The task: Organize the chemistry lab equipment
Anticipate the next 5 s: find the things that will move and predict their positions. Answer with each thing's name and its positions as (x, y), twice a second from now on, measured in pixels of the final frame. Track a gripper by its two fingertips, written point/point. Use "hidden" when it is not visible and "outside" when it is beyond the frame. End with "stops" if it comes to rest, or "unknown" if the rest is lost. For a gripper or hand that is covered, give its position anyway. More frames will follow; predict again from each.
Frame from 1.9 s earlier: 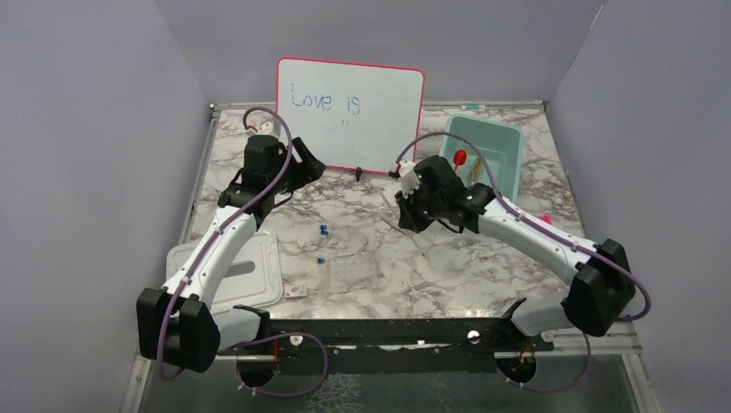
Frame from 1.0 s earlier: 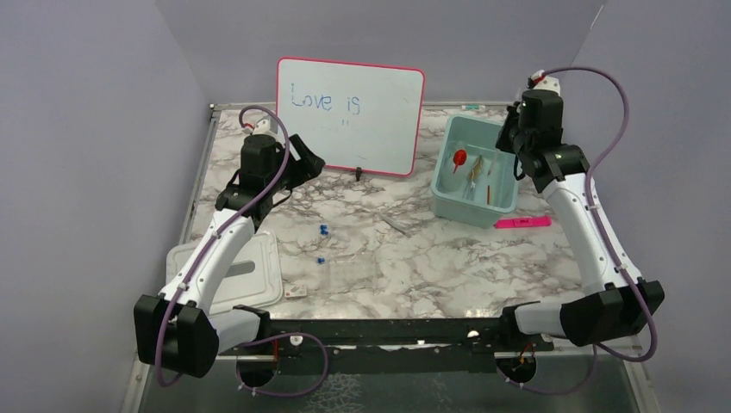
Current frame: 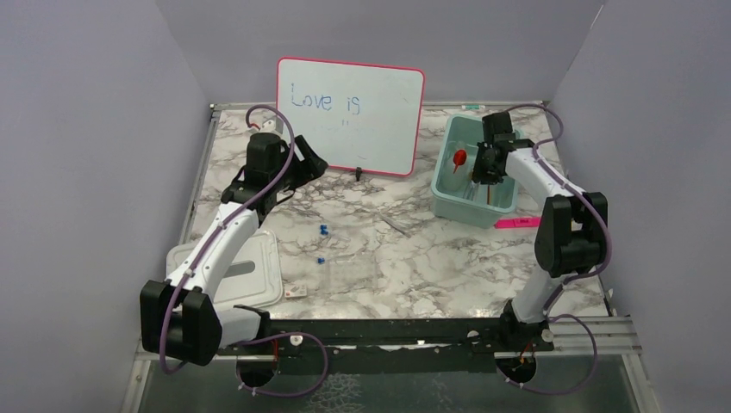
robot's right gripper: (477, 180)/(482, 181) (476, 155)/(486, 157) (400, 187)/(417, 179) (391, 222)/(400, 216) (379, 220)/(385, 217) (380, 223)/(385, 220) (380, 222)/(387, 217) (384, 215)/(388, 212) (387, 214)/(391, 211) (383, 218)/(388, 214) (385, 215)/(385, 215)

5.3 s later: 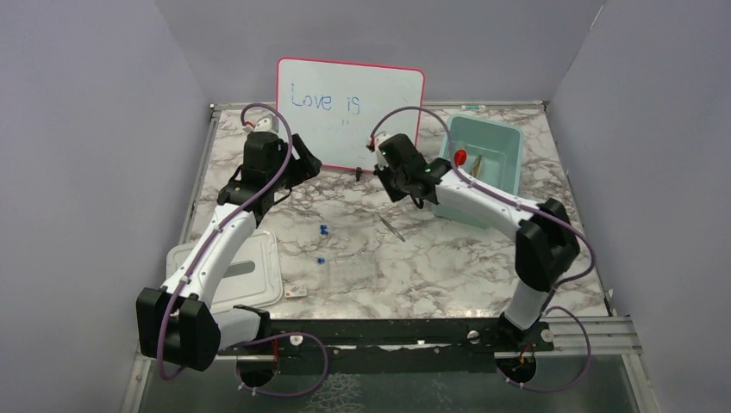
metal tweezers: (392, 227) (392, 227) (392, 227) (392, 227) (392, 227) (392, 227) (392, 227) (392, 215) (406, 192) (480, 155) (488, 187)
robot's right gripper: (390, 191)/(390, 191) (474, 130)/(474, 130) (489, 168)/(489, 169) (481, 176)/(488, 178) (437, 157)/(452, 158) (383, 231)/(400, 220) (384, 233)/(394, 226) (384, 225)/(385, 225) (393, 169)/(394, 169) (488, 135)/(489, 136) (491, 179)/(492, 180)

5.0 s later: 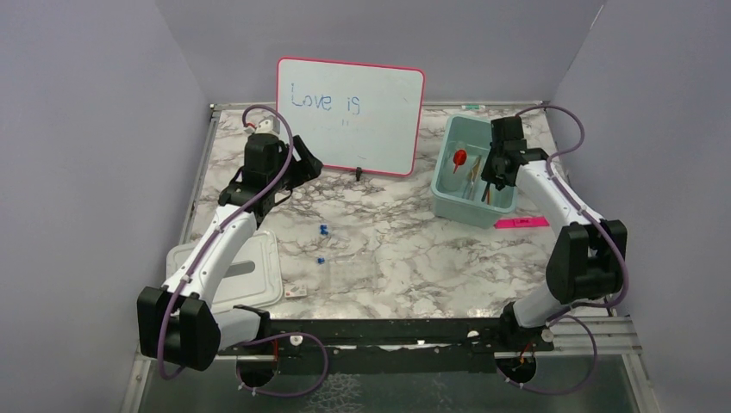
blue-capped test tube: (340, 227) (340, 227) (340, 227) (340, 227) (340, 227) (340, 227) (341, 219) (340, 204) (330, 197) (318, 192) (312, 188)
blue-capped test tube: (340, 234) (340, 234) (340, 234) (340, 234) (340, 234) (340, 234) (344, 228) (342, 210) (342, 205) stops
robot's left gripper: (300, 173)/(321, 164) (302, 173)/(323, 165) (304, 172)/(325, 163) (286, 173)/(308, 162) (266, 173)/(289, 158) (263, 176)/(286, 161) (262, 181)/(285, 164) (316, 184)/(334, 175) (334, 188)/(339, 186) (329, 190)/(331, 190) (308, 182)/(311, 182)
robot's right gripper: (491, 179)/(492, 179) (484, 182)/(492, 185) (465, 152)/(477, 153) (367, 207)/(379, 200) (343, 243)/(351, 234) (334, 240)/(337, 236) (342, 238)/(344, 237) (337, 207)/(338, 205) (336, 203)/(338, 201) (334, 209)/(345, 198) (354, 252)/(367, 241)

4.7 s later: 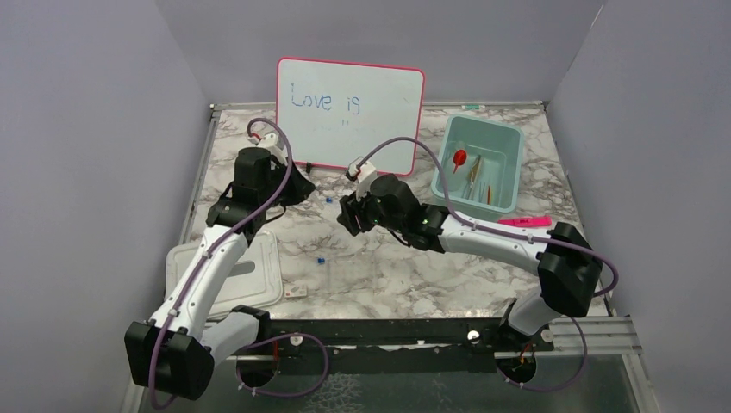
blue-capped test tube: (313, 189) (314, 189) (318, 191) hidden hidden hidden hidden hidden hidden (373, 236) (373, 236)
blue-capped test tube: (323, 269) (323, 269) (324, 266) (329, 249) (329, 237) (330, 226) (331, 223) (331, 225) (331, 219) hidden (331, 222)
clear test tube rack: (349, 274) (349, 274) (354, 270) (376, 255) (385, 250) (393, 245) stops
robot's left gripper: (312, 186)/(314, 186) (310, 182)/(312, 182) (317, 184)/(320, 184) (333, 187)/(335, 188) (364, 199)/(367, 199) (374, 213)/(376, 214) (376, 217)/(379, 218) (376, 225)/(378, 226) (357, 206)/(382, 215) (320, 181)/(345, 176) (289, 203)/(310, 188)
robot's right gripper: (338, 218)/(351, 207) (363, 266)/(375, 253) (373, 257)/(383, 249) (404, 235)/(415, 230) (406, 215)/(419, 211) (422, 203)/(437, 203) (426, 211)/(442, 212) (428, 217)/(443, 219) (425, 217)/(441, 218) (389, 197)/(406, 194) (347, 195)/(361, 189)

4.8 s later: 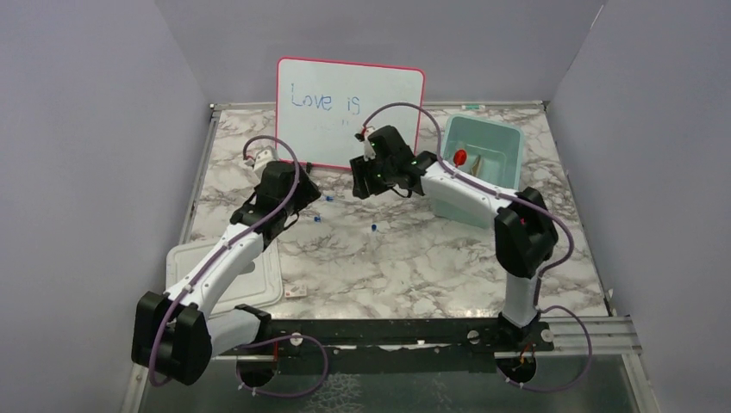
blue-capped test tube: (343, 202) (343, 202) (344, 200) (348, 187) (352, 176) (349, 178) hidden hidden hidden hidden hidden
robot's left gripper: (293, 199)/(315, 186) (287, 206)/(306, 189) (290, 206)/(309, 190) (298, 199)/(318, 182) (328, 174)/(340, 162) (340, 175)/(344, 171) (344, 177)/(346, 176) (361, 184)/(364, 184) (383, 219)/(387, 221) (369, 236)/(373, 237) (379, 235)/(383, 236)
robot's right gripper: (354, 194)/(369, 188) (341, 202)/(352, 195) (341, 205)/(344, 202) (349, 198)/(351, 196) (351, 181)/(353, 179) (349, 186)/(350, 184) (348, 194)/(355, 182) (382, 176)/(398, 166) (421, 194)/(440, 196) (426, 213)/(443, 217) (425, 216)/(442, 221)

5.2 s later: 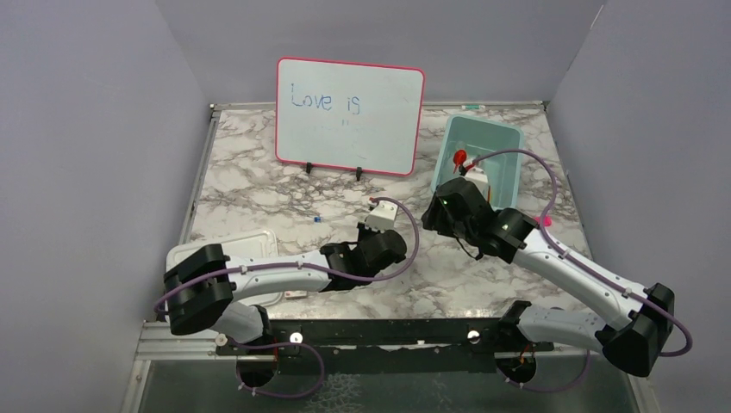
robot's left gripper: (379, 236)/(383, 237) (376, 233)/(379, 234) (372, 235)/(376, 236) (357, 232)/(379, 235) (333, 183)/(359, 179) (288, 198)/(305, 185) (283, 209)/(298, 194) (287, 214)/(301, 199) (291, 216)/(307, 197) (312, 207)/(320, 197) (324, 205)/(326, 202)
robot's right gripper: (424, 216)/(442, 221) (423, 219)/(440, 223) (422, 219)/(440, 223) (422, 220)/(439, 224) (401, 213)/(419, 212) (345, 202)/(359, 195) (330, 218)/(341, 209) (331, 225)/(334, 220) (338, 226)/(339, 224) (333, 213)/(334, 211) (332, 214)/(333, 212)

